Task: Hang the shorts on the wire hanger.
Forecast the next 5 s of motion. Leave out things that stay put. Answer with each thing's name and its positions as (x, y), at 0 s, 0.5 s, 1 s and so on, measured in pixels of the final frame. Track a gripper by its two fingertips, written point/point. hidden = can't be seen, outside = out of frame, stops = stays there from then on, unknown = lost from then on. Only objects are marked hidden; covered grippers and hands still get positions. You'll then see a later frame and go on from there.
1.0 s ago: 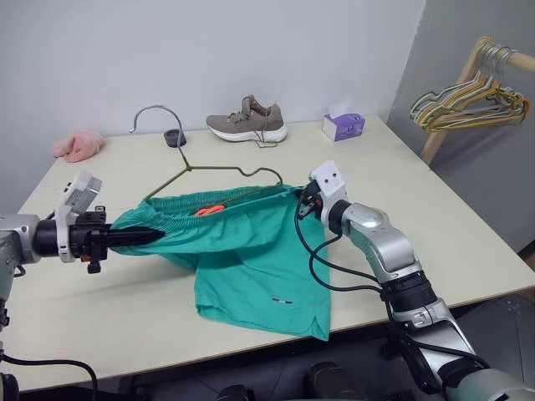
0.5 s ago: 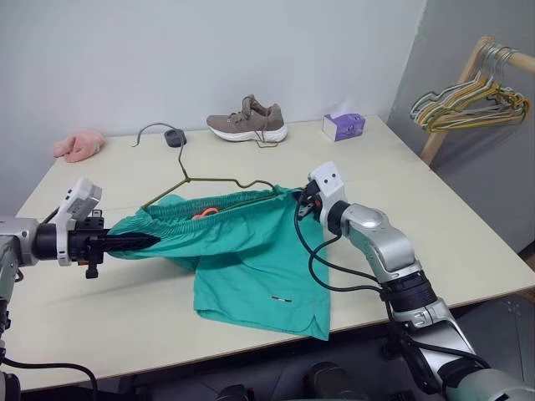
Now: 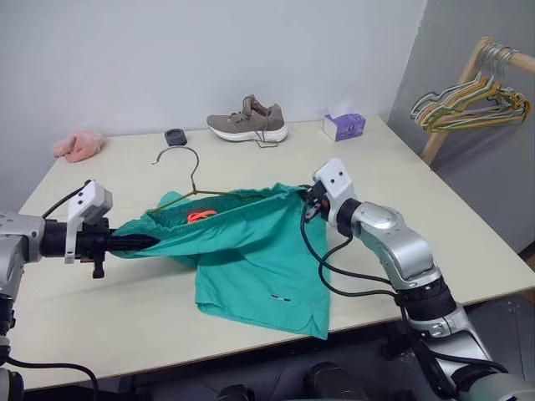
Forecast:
teal shorts: (246, 249) (255, 258) (268, 263) (274, 268) (280, 272) (295, 265) (381, 254) (445, 249) (501, 245) (512, 241) (512, 236)
olive green wire hanger: (211, 203) (235, 219) (248, 226) (252, 227) (256, 229) (306, 210) (436, 206) hidden hidden hidden hidden
left gripper: (158, 238)/(160, 241) (190, 256)/(193, 259) (203, 259)/(206, 262) (208, 254)/(211, 257) (213, 249)/(217, 252) (183, 211)/(194, 226) (263, 188)/(275, 218) (326, 156)/(342, 194) (377, 121)/(398, 165) (391, 117)/(412, 161) (392, 122)/(412, 165)
right gripper: (292, 193)/(289, 196) (288, 211)/(286, 215) (306, 243)/(304, 248) (306, 248)/(305, 253) (306, 253)/(305, 257) (332, 248)/(330, 252) (435, 250)/(433, 253) outside outside outside outside

